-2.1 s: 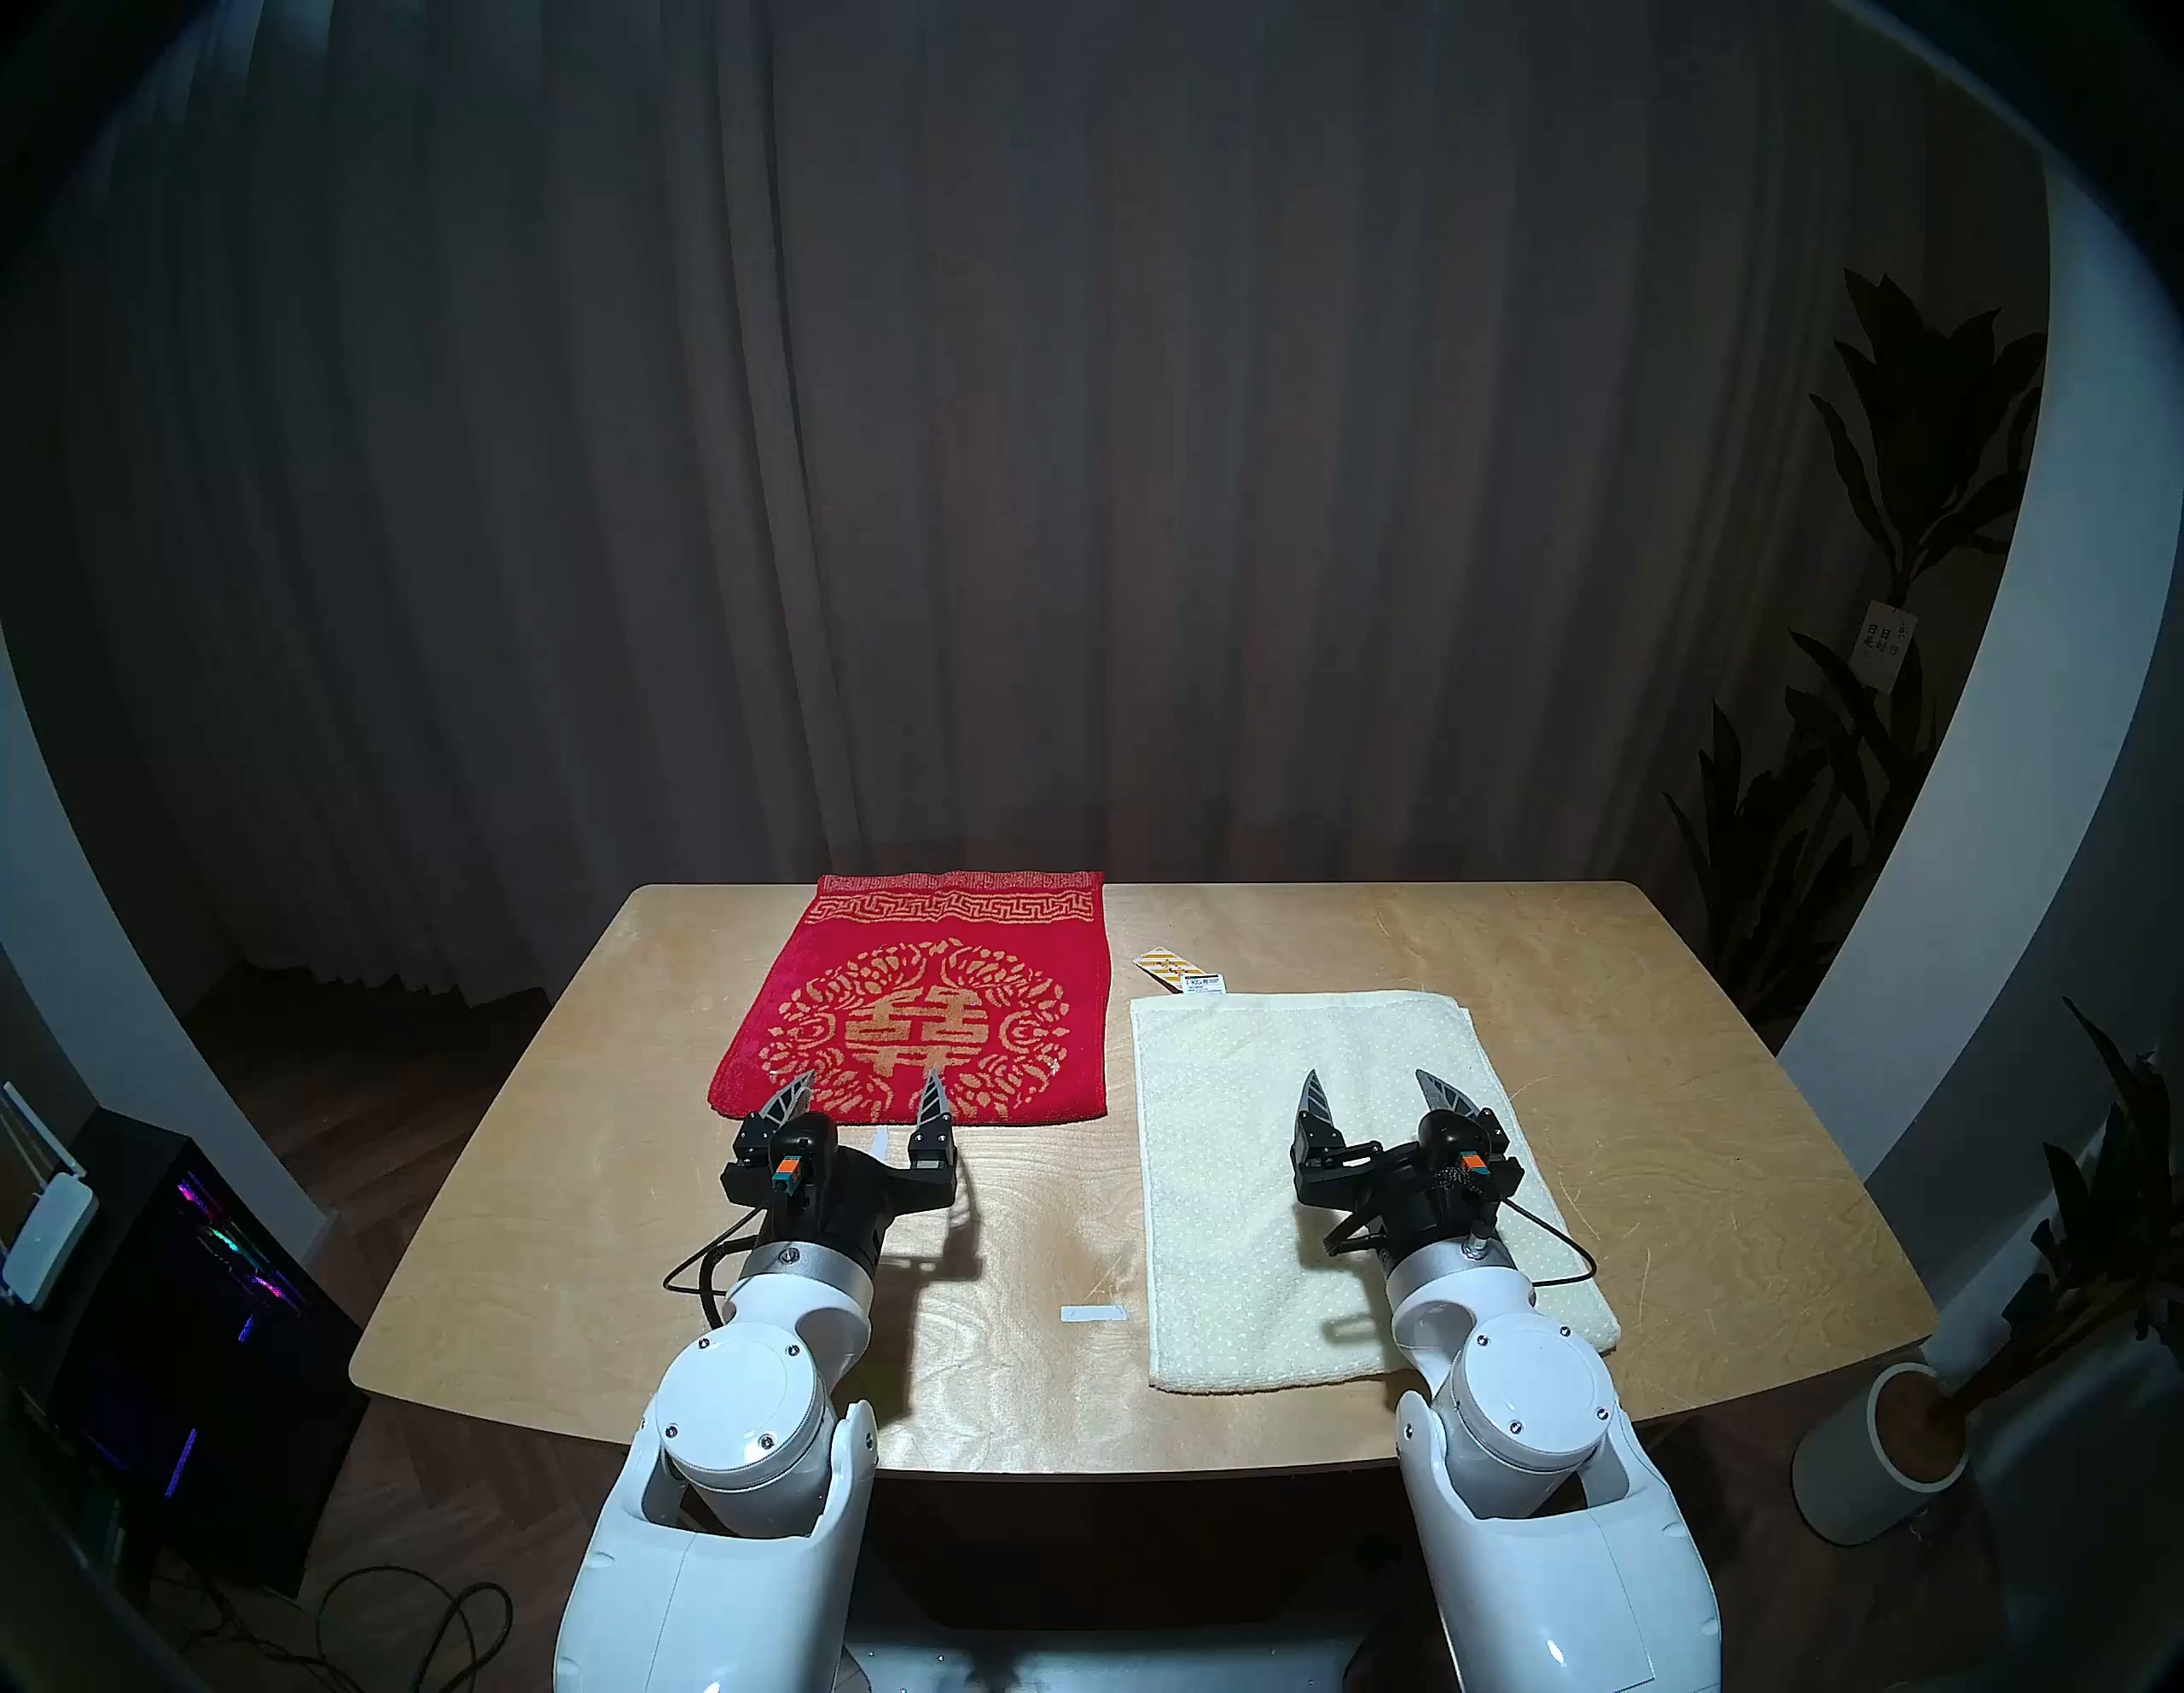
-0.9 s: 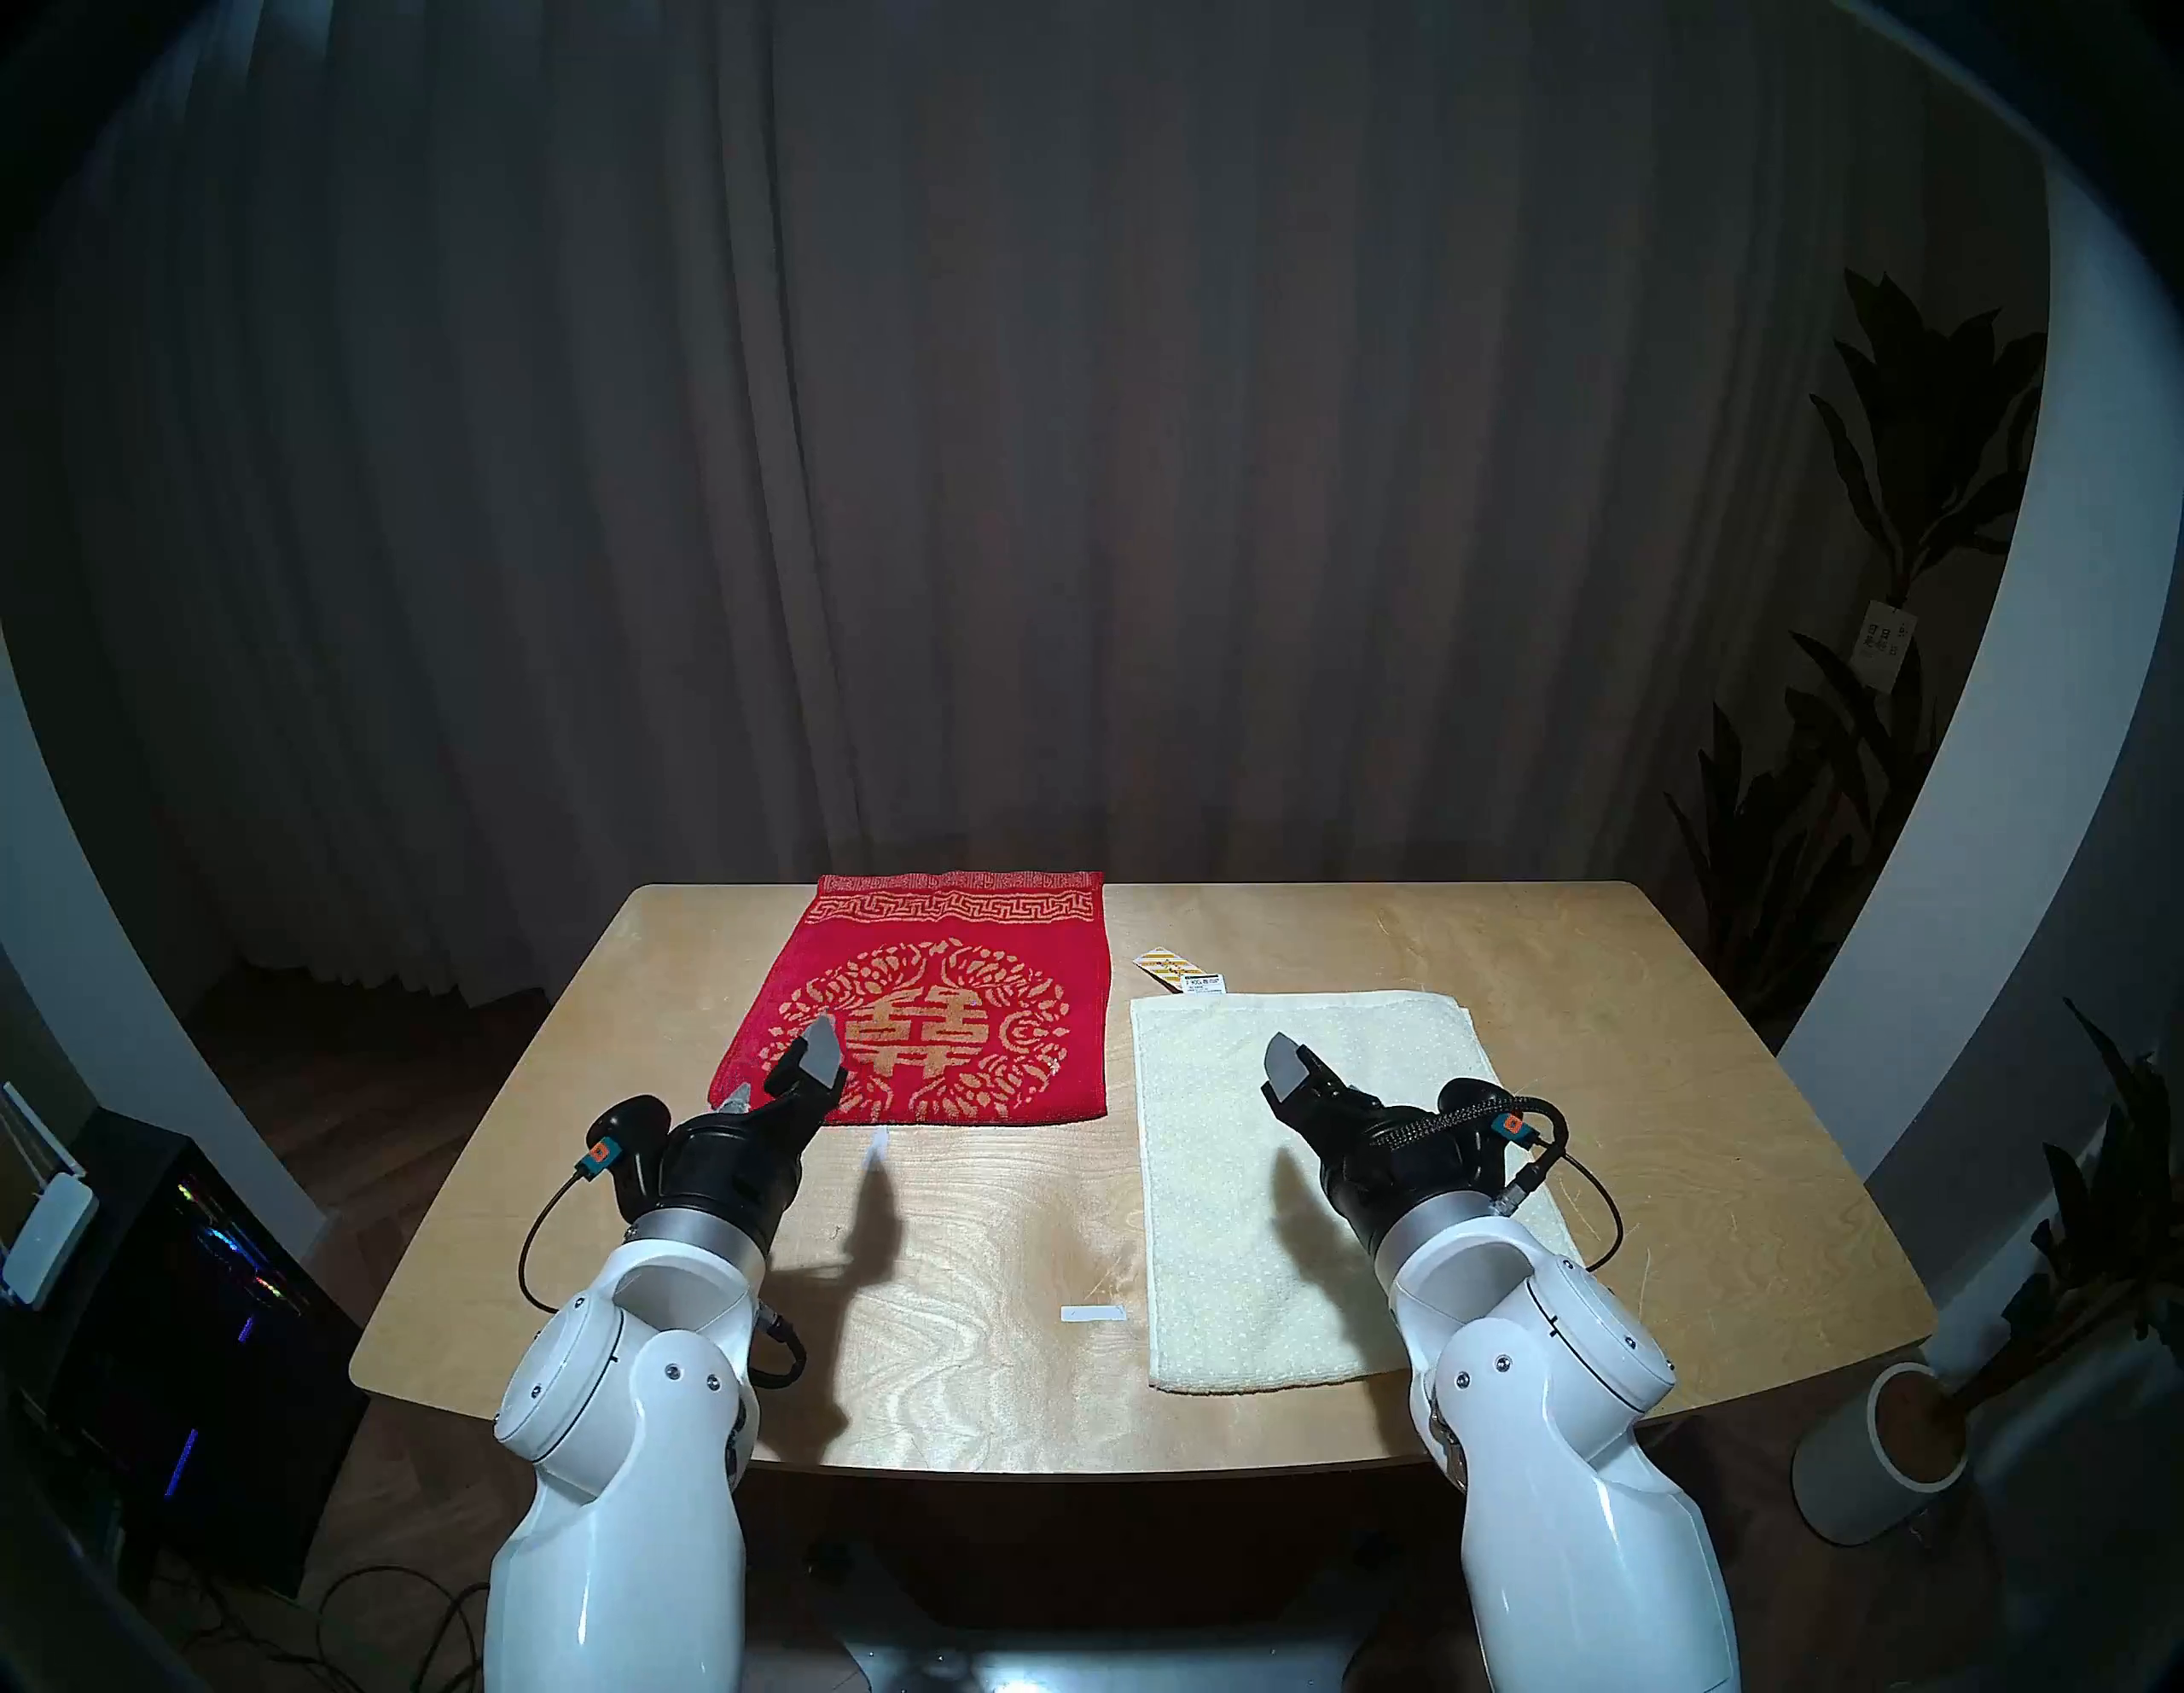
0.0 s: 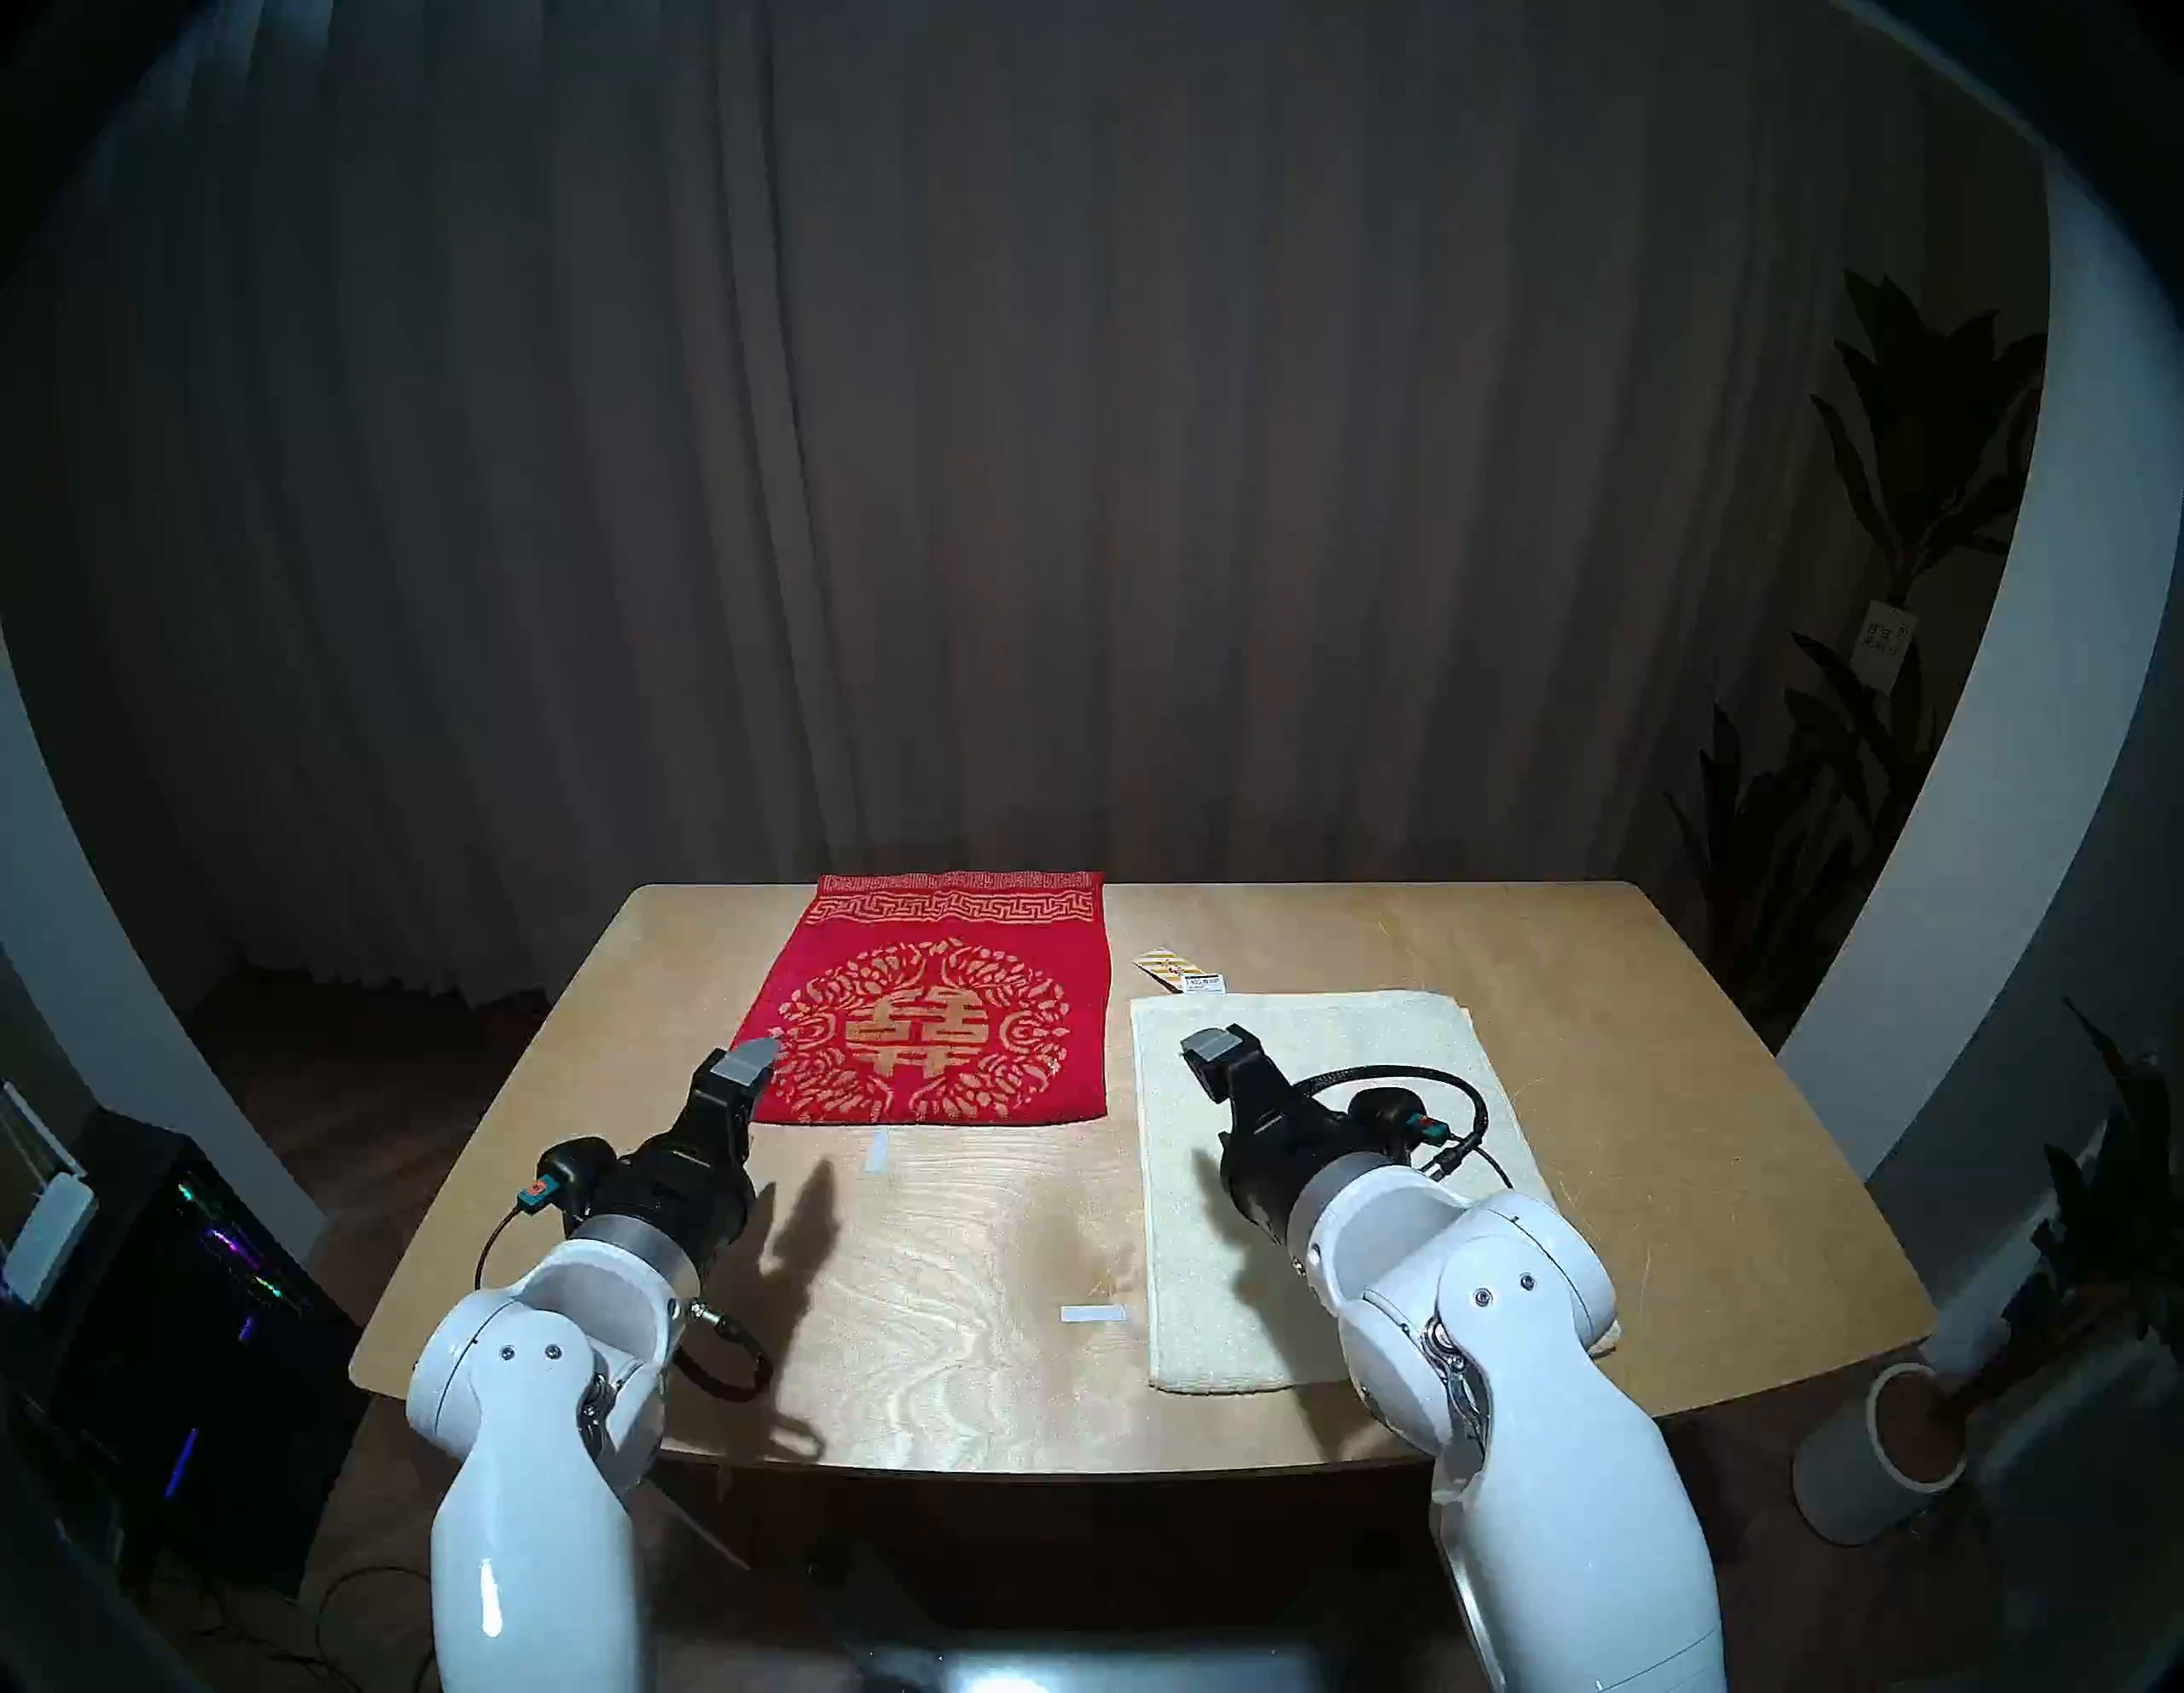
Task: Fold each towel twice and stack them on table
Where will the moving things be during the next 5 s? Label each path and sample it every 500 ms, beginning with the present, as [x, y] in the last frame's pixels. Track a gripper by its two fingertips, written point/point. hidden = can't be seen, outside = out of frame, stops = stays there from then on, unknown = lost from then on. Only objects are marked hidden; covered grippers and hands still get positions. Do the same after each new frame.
robot's left gripper: [754, 1133]/[776, 1050] [743, 1138]/[757, 1051] [758, 1132]/[763, 1044] [755, 1174]/[752, 1080] [763, 1187]/[761, 1092] [768, 1173]/[770, 1080] [761, 1165]/[763, 1075] [760, 1145]/[767, 1060] [764, 1132]/[774, 1054] stops
robot's right gripper: [1216, 1132]/[1182, 1045] [1189, 1111]/[1150, 1025] [1168, 1124]/[1140, 1030] [1132, 1143]/[1116, 1042] [1105, 1151]/[1091, 1053] [1093, 1147]/[1079, 1052] [1081, 1138]/[1068, 1043] [1076, 1145]/[1064, 1051] [1070, 1129]/[1060, 1037] [1060, 1116]/[1050, 1026] [1059, 1133]/[1049, 1056]

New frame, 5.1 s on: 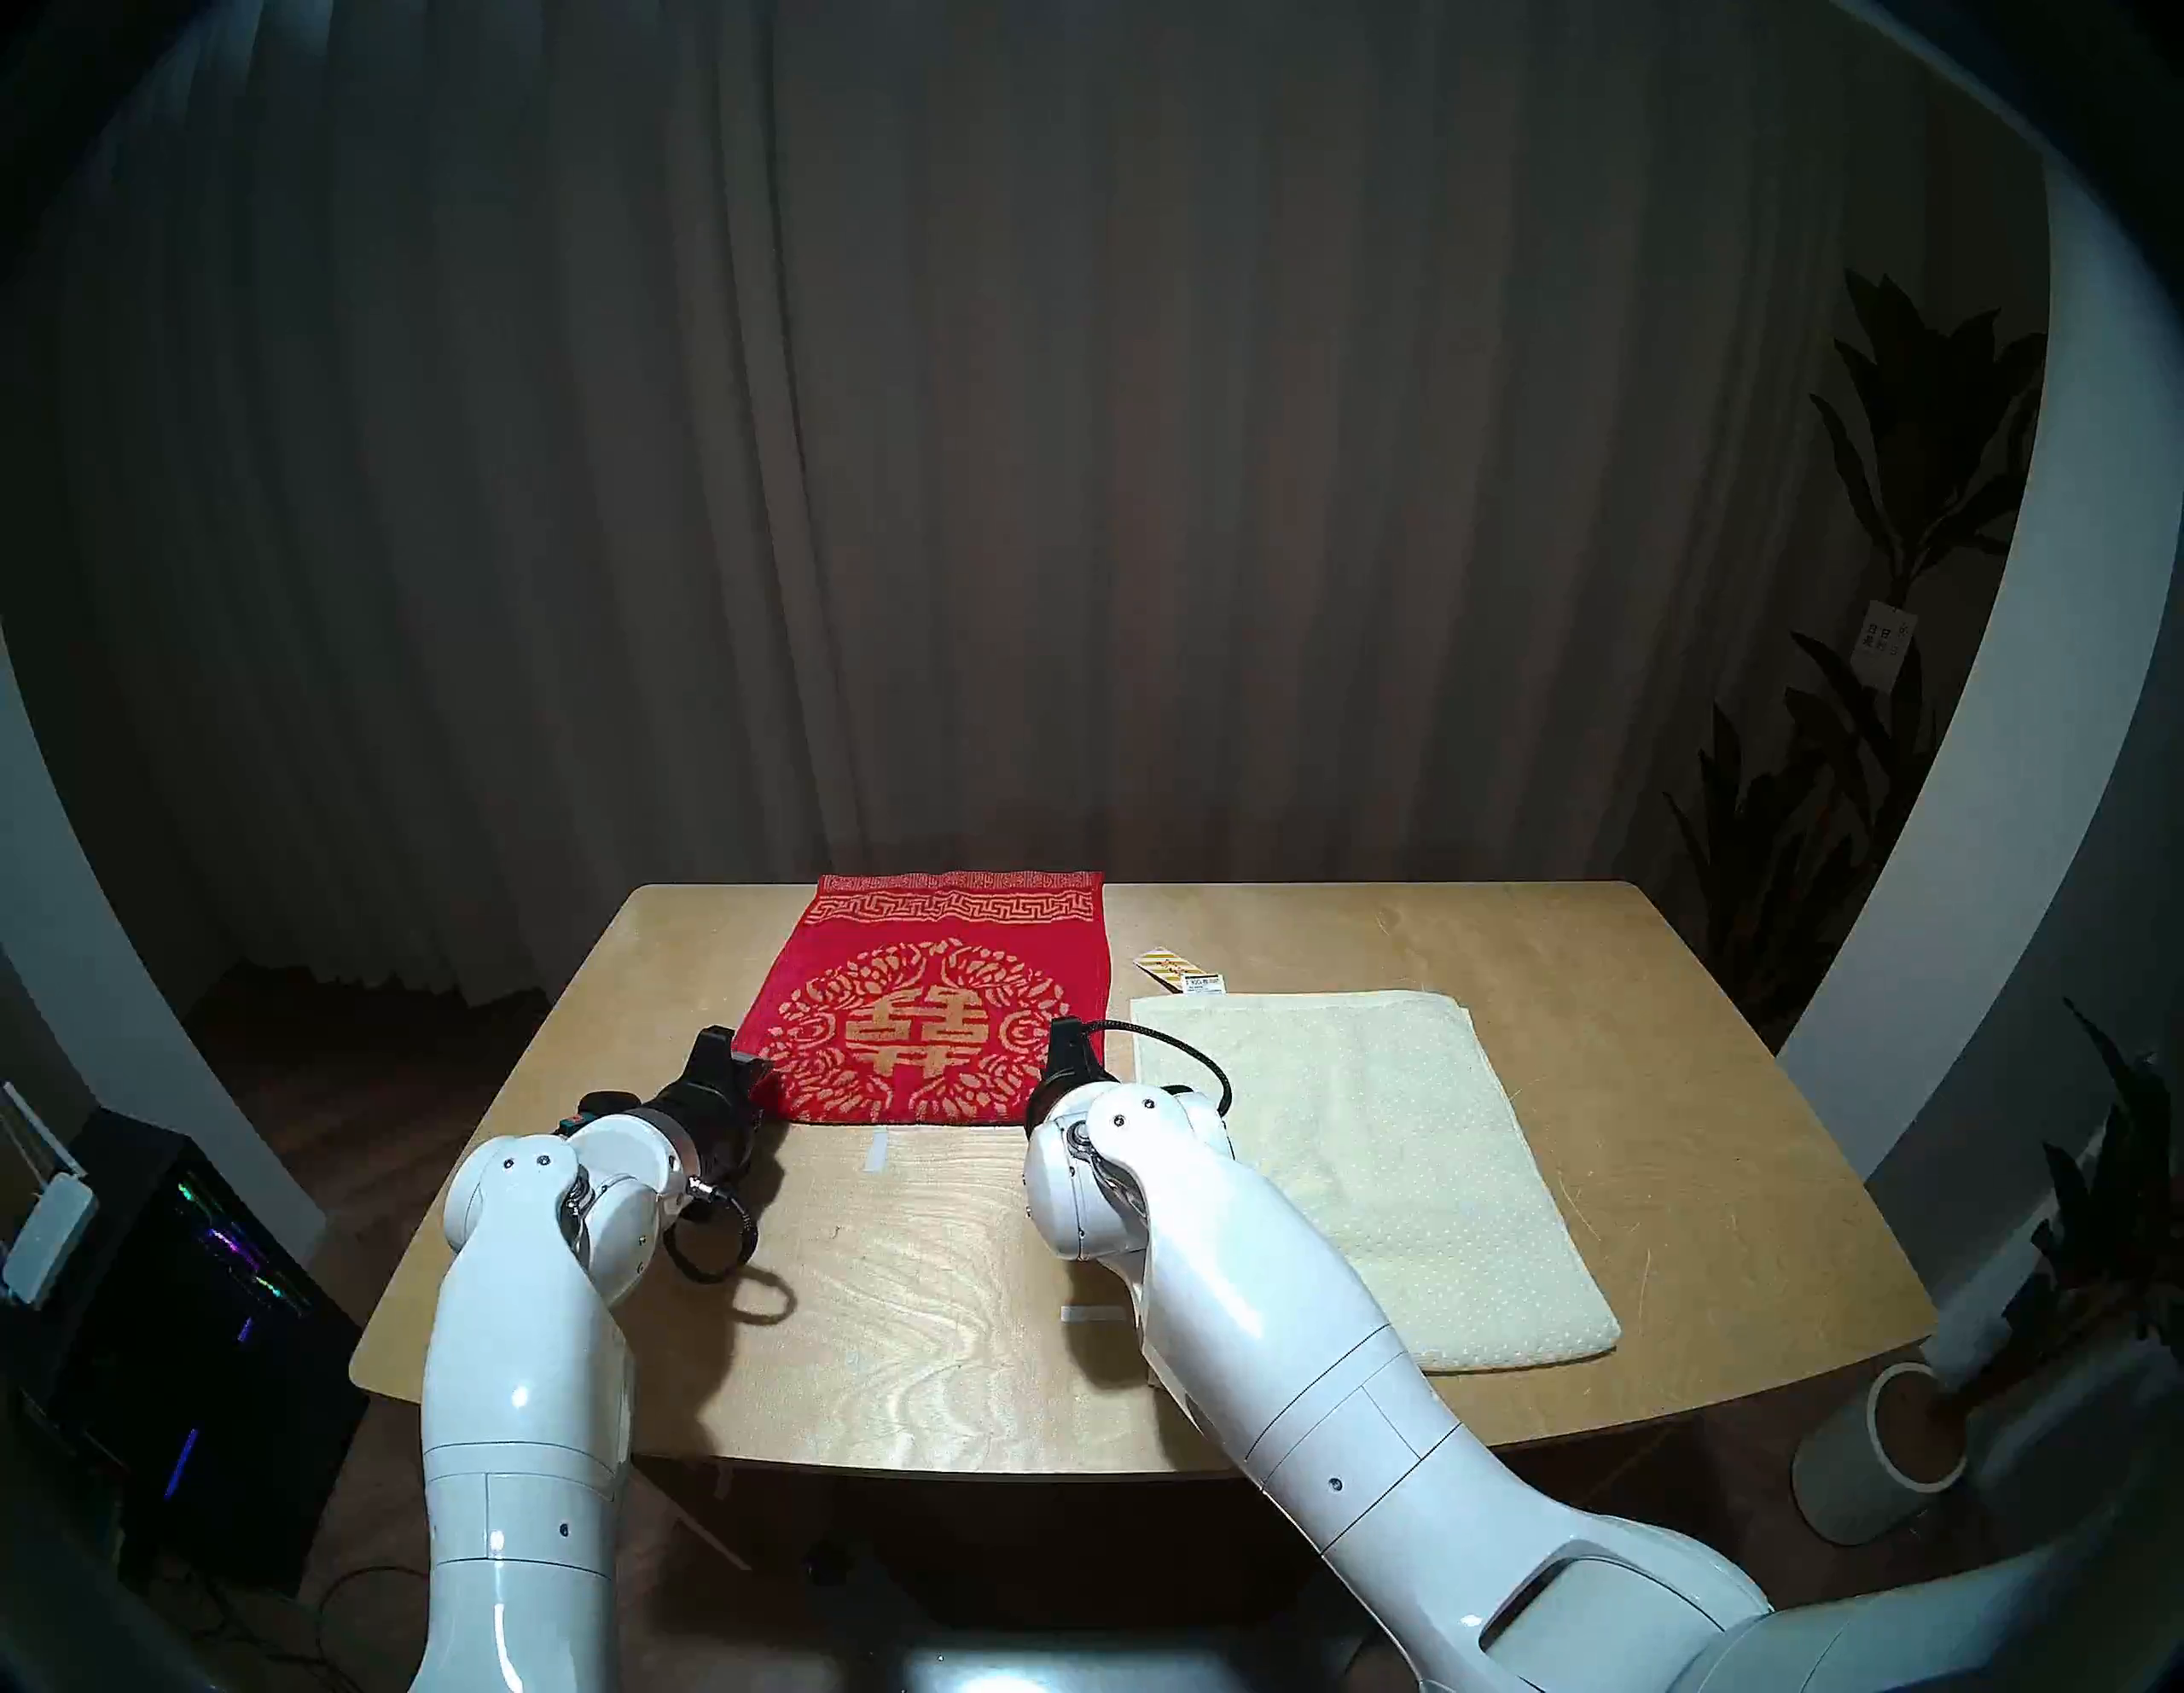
red towel with gold pattern: [928, 1000] [930, 1002] [930, 1008] [922, 1031] [924, 1061] [922, 1074] [919, 1087] [923, 1078] [933, 1060] [935, 1053] [935, 1041]
robot's left gripper: [767, 1110]/[774, 1066] [773, 1091]/[773, 1088] [765, 1100]/[766, 1097] [753, 1135]/[754, 1132] [763, 1189]/[764, 1186] [735, 1217]/[736, 1214] [726, 1221]/[726, 1218] [719, 1170]/[720, 1167] [739, 1095]/[740, 1092] [760, 1050]/[760, 1047] [771, 1017]/[772, 1014]
robot's right gripper: [1057, 1123]/[1051, 1068] [1054, 1105]/[1052, 1082] [1057, 1104]/[1057, 1101] [1053, 1135]/[1052, 1132] [1062, 1170]/[1061, 1167] [1074, 1201]/[1073, 1198] [1072, 1205]/[1071, 1202] [1075, 1186]/[1075, 1182] [1082, 1126]/[1081, 1122] [1078, 1080]/[1077, 1077] [1073, 1044]/[1072, 1041]

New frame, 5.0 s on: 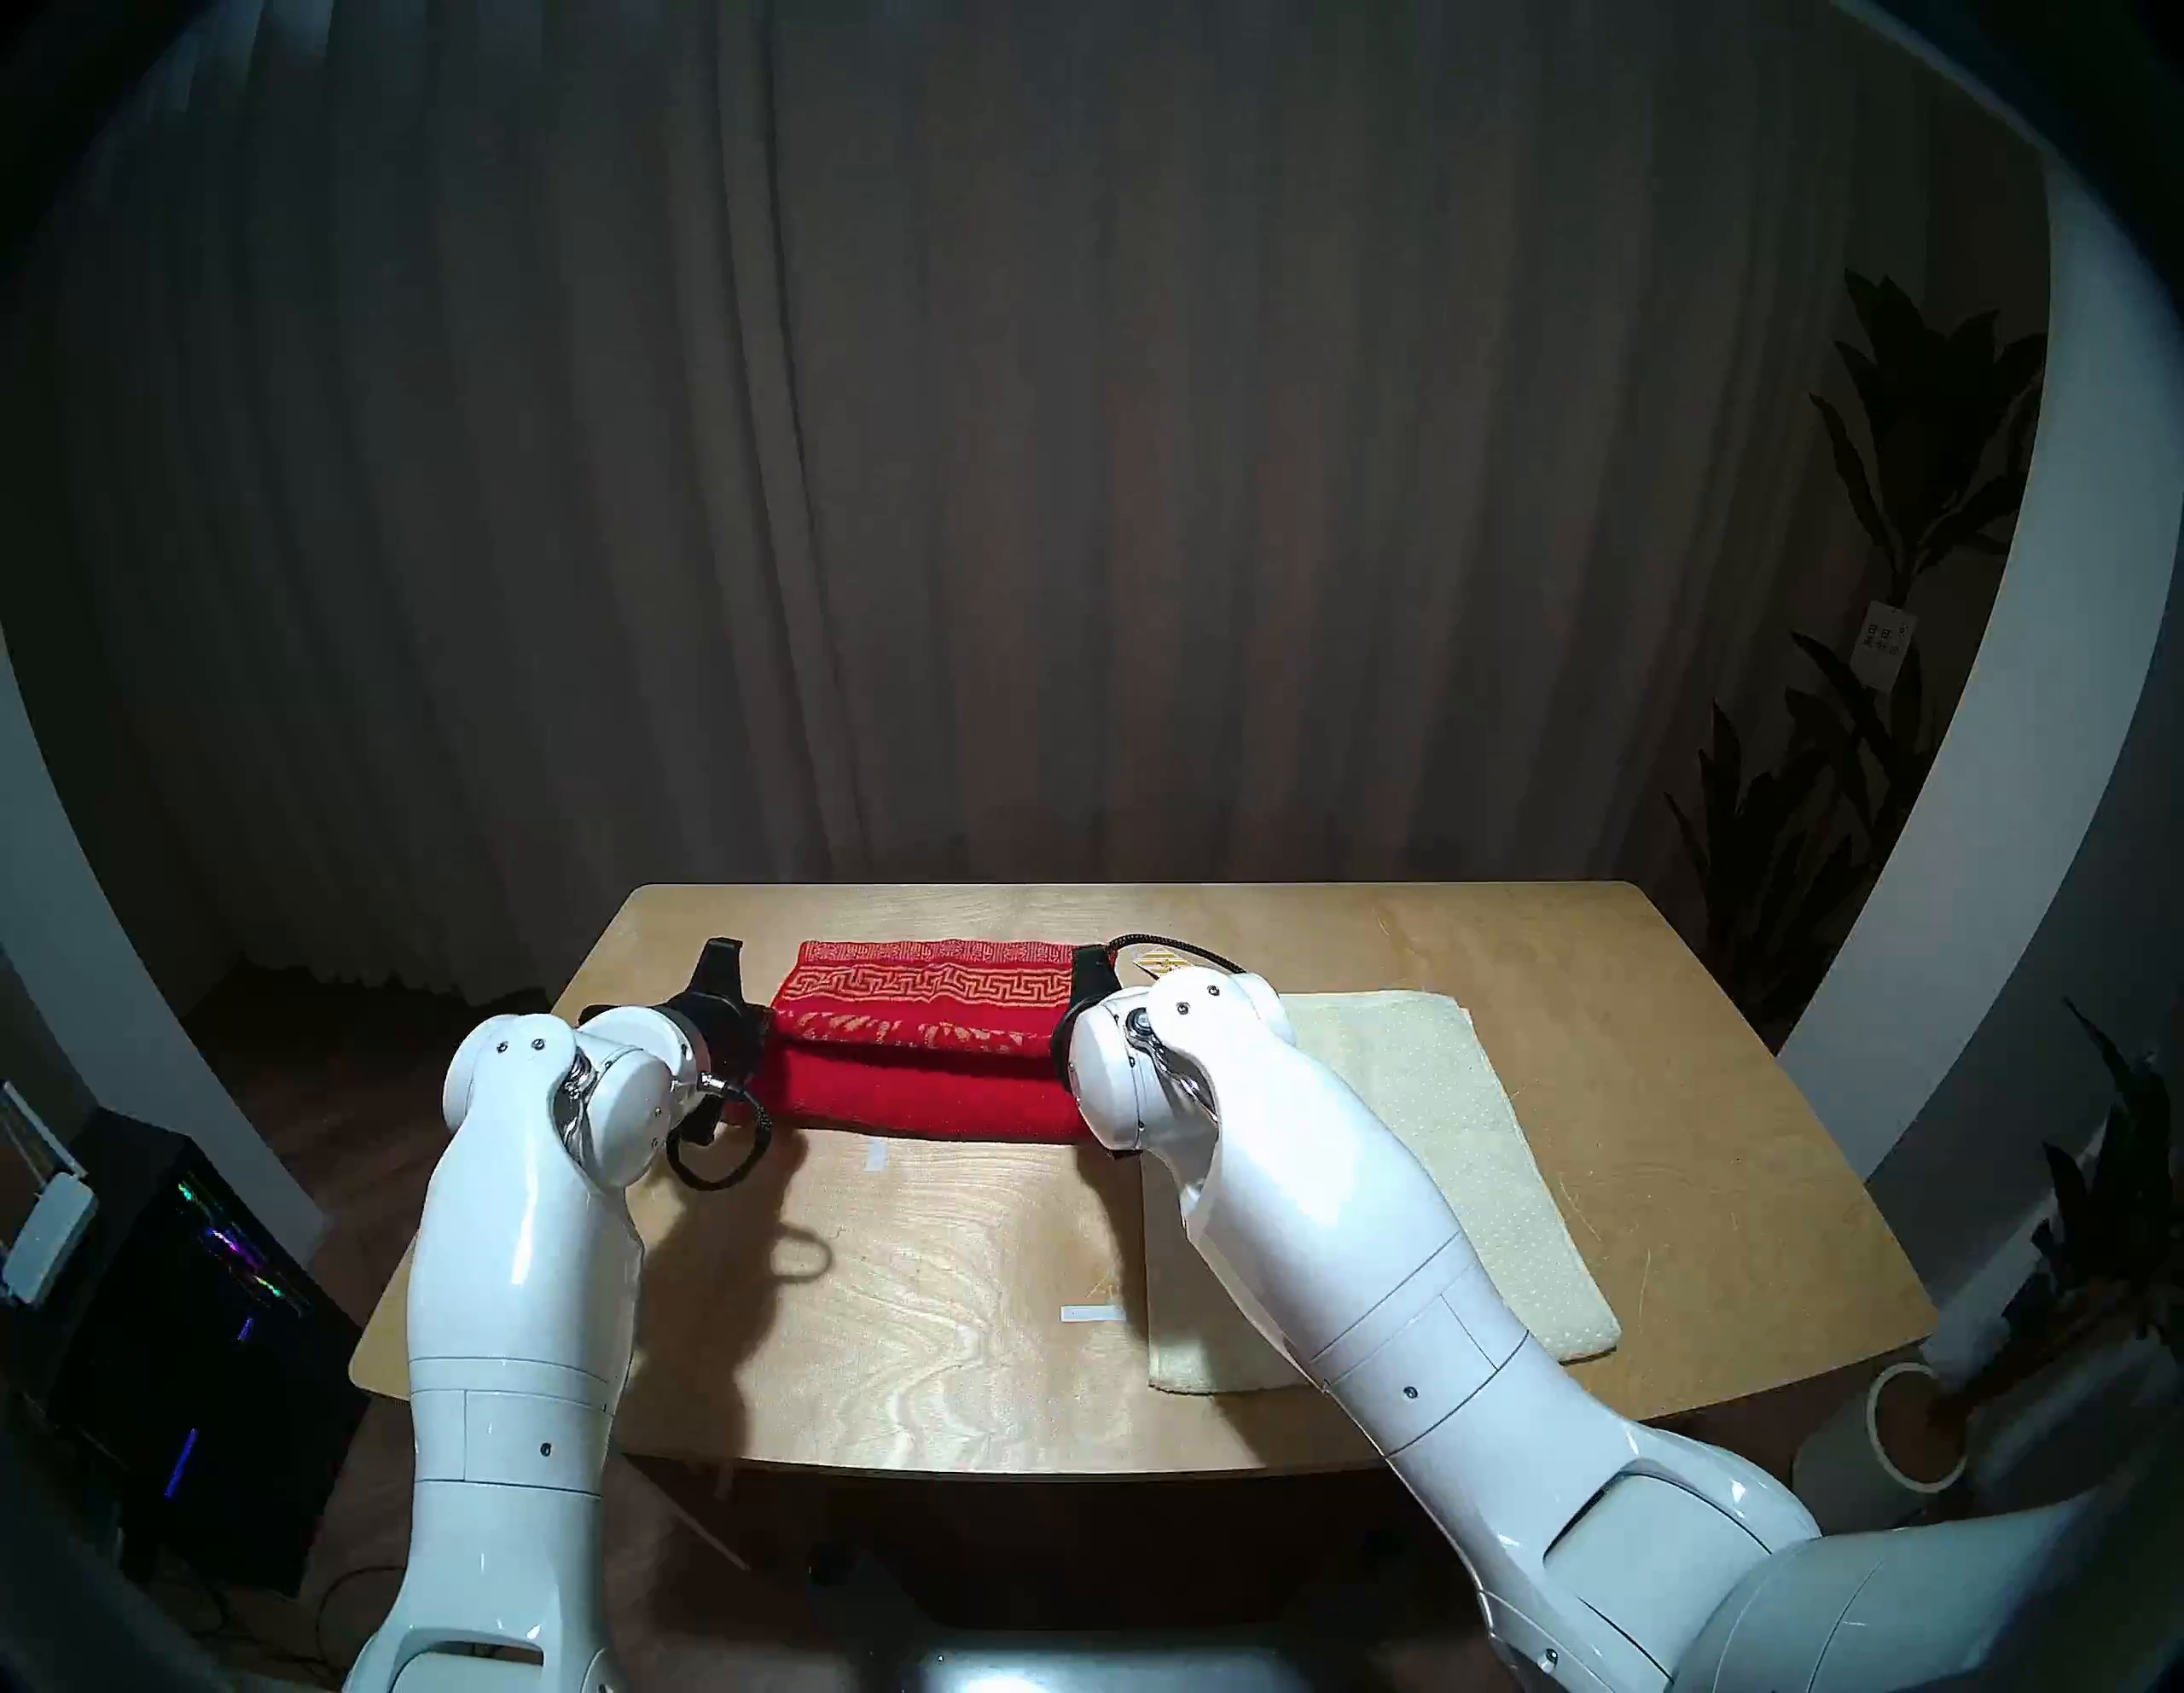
robot's left gripper: [771, 1017]/[772, 1014] [789, 986]/[789, 983] [803, 965]/[804, 962] [811, 961]/[812, 958] [811, 952]/[812, 950] [813, 950]/[816, 941] [793, 958]/[820, 885] [791, 884]/[820, 812] [801, 878]/[833, 809] [780, 867]/[813, 799] [779, 876]/[817, 812]
robot's right gripper: [1073, 1044]/[1072, 1041] [1078, 1010]/[1078, 1007] [1085, 989]/[1084, 986] [1084, 968]/[1084, 965] [1079, 952]/[1079, 949] [1078, 949]/[1078, 947] [1090, 966]/[1080, 903] [1079, 925]/[1065, 845] [1071, 874]/[1052, 794] [1095, 842]/[1064, 767] [1148, 841]/[1104, 776]

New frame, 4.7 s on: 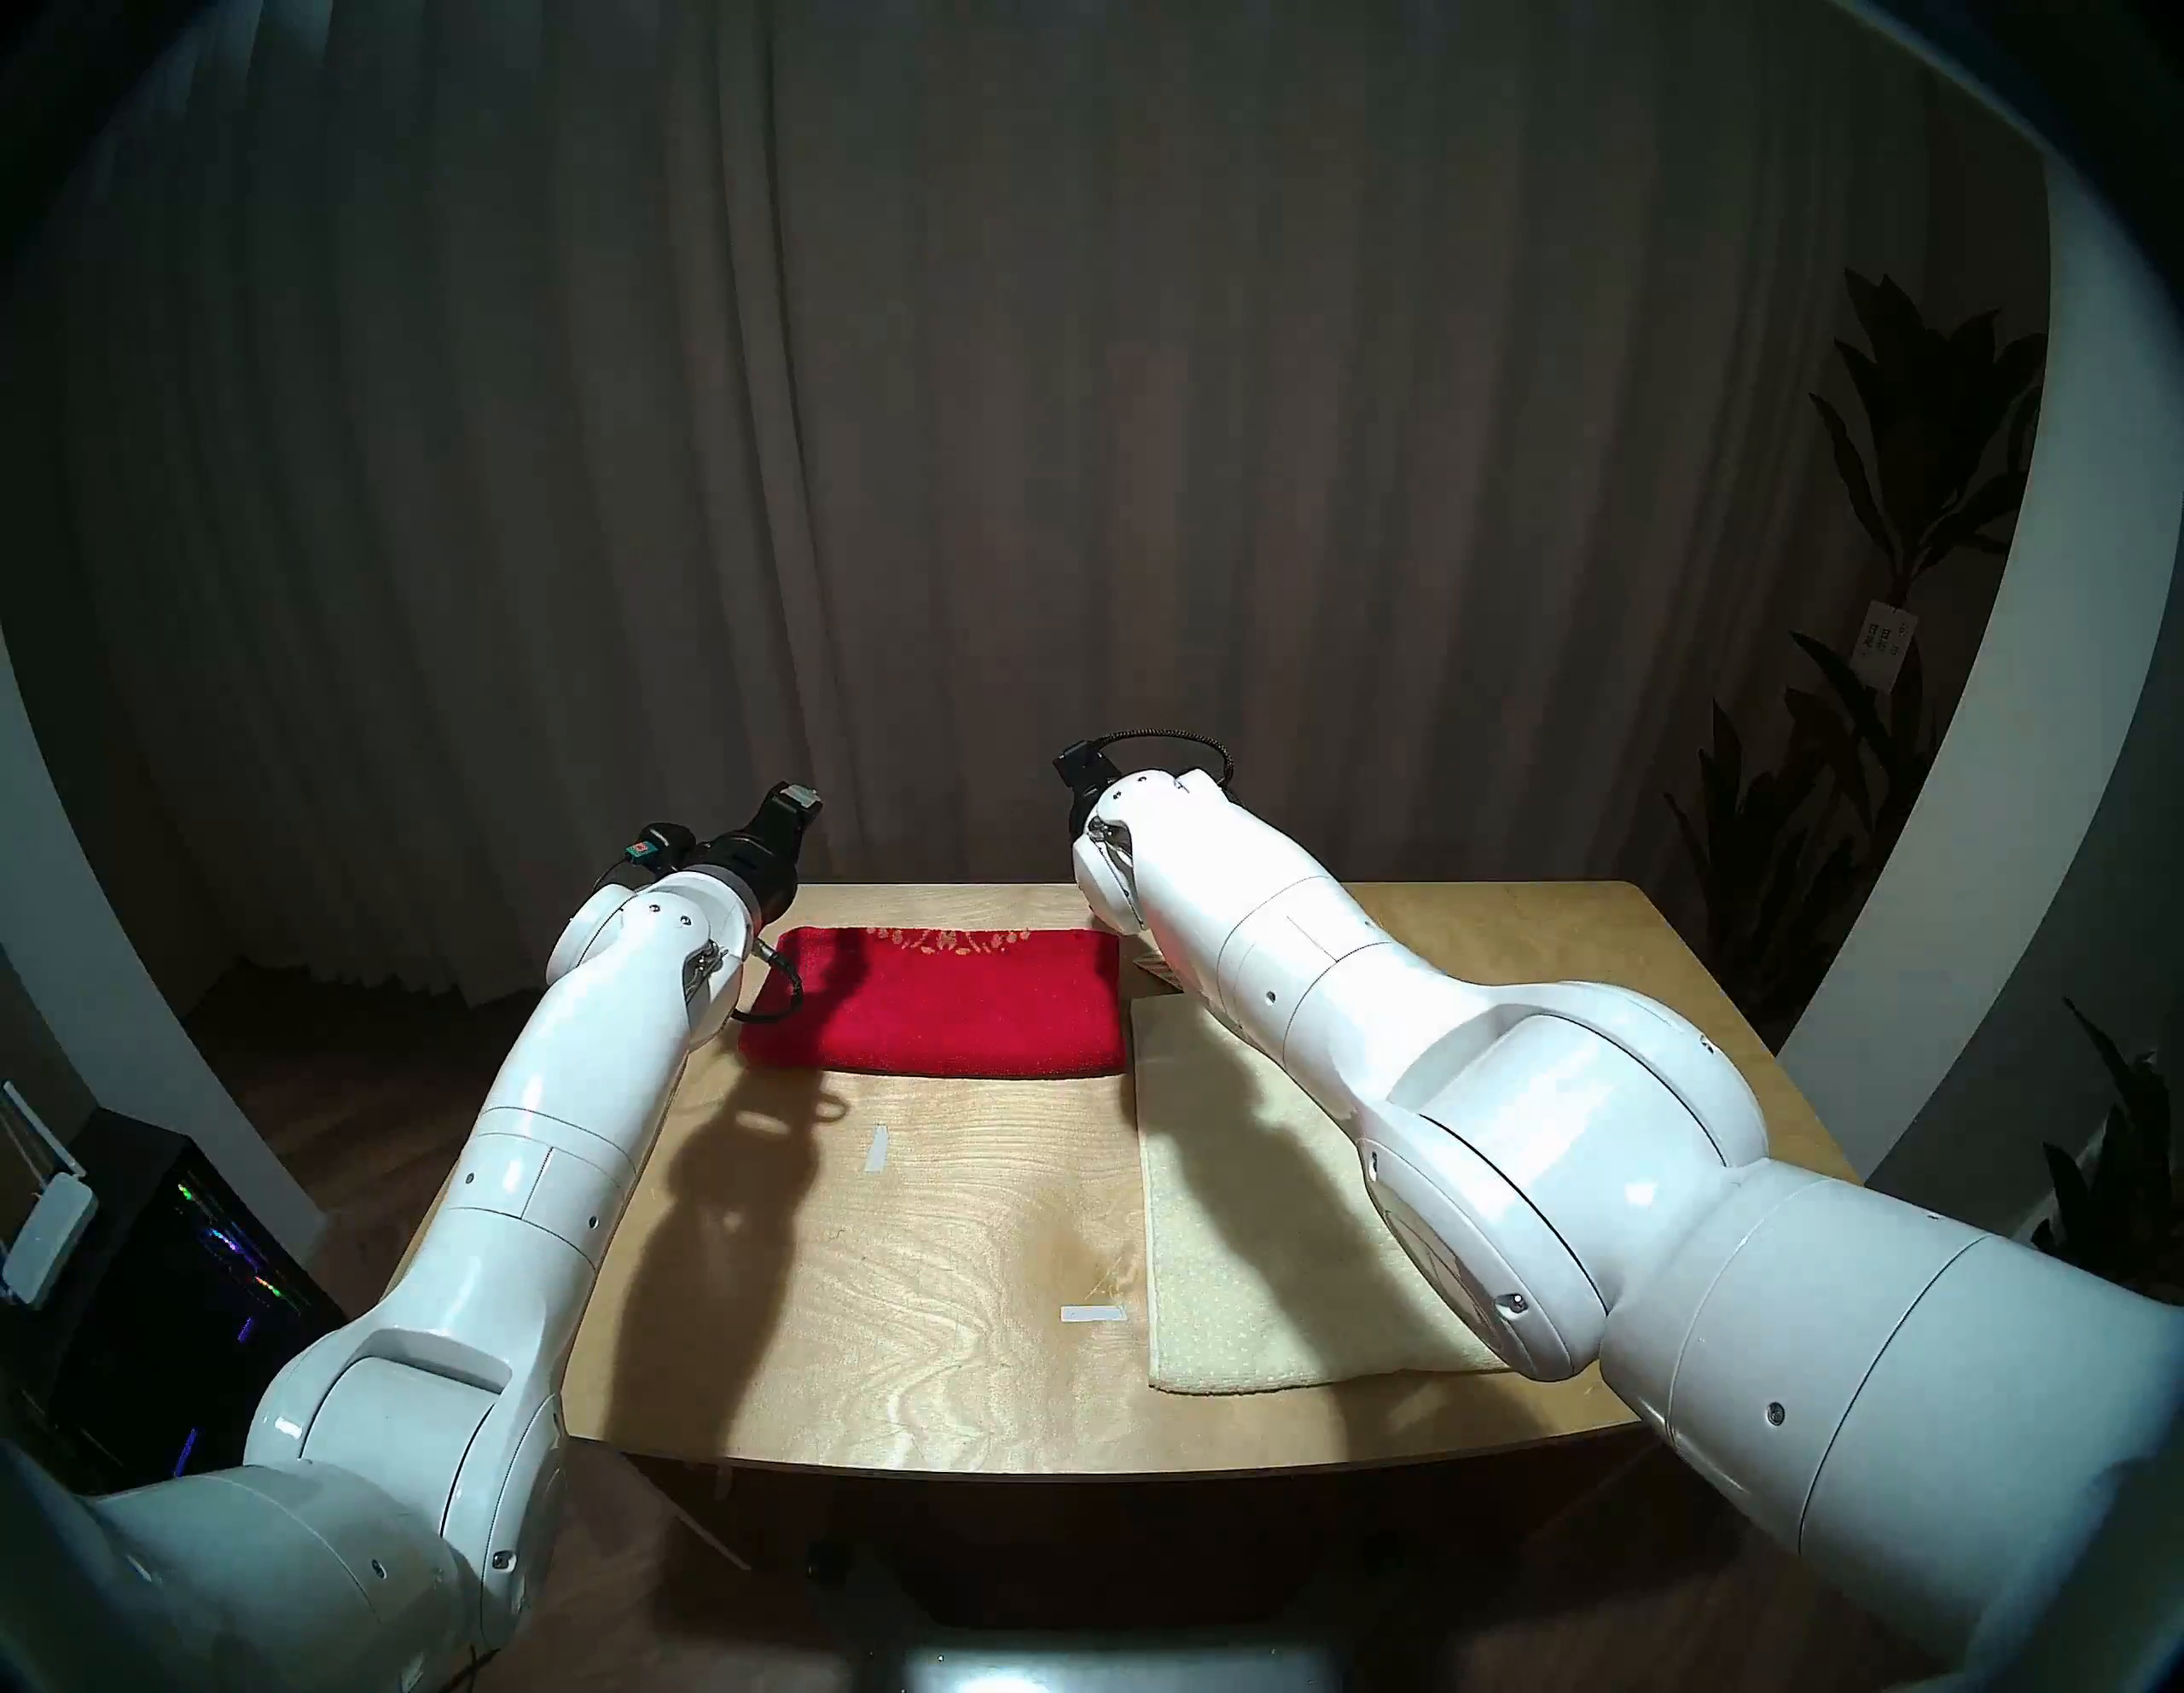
robot's left gripper: [778, 865]/[813, 799] [786, 886]/[828, 825] [814, 911]/[863, 856] [797, 922]/[853, 873] [772, 933]/[835, 891] [763, 973]/[831, 937] [746, 1007]/[813, 968] [742, 1023]/[799, 972] [729, 1044]/[773, 981] [717, 1069]/[746, 995] [731, 1089]/[748, 1007]
robot's right gripper: [1111, 840]/[1074, 769] [1174, 840]/[1126, 778] [1226, 835]/[1169, 785] [1258, 829]/[1194, 789] [1278, 832]/[1209, 803] [1289, 833]/[1218, 813] [1297, 833]/[1224, 823] [1295, 834]/[1221, 835] [1284, 826]/[1210, 838] [1307, 792]/[1232, 809] [1364, 764]/[1287, 769]

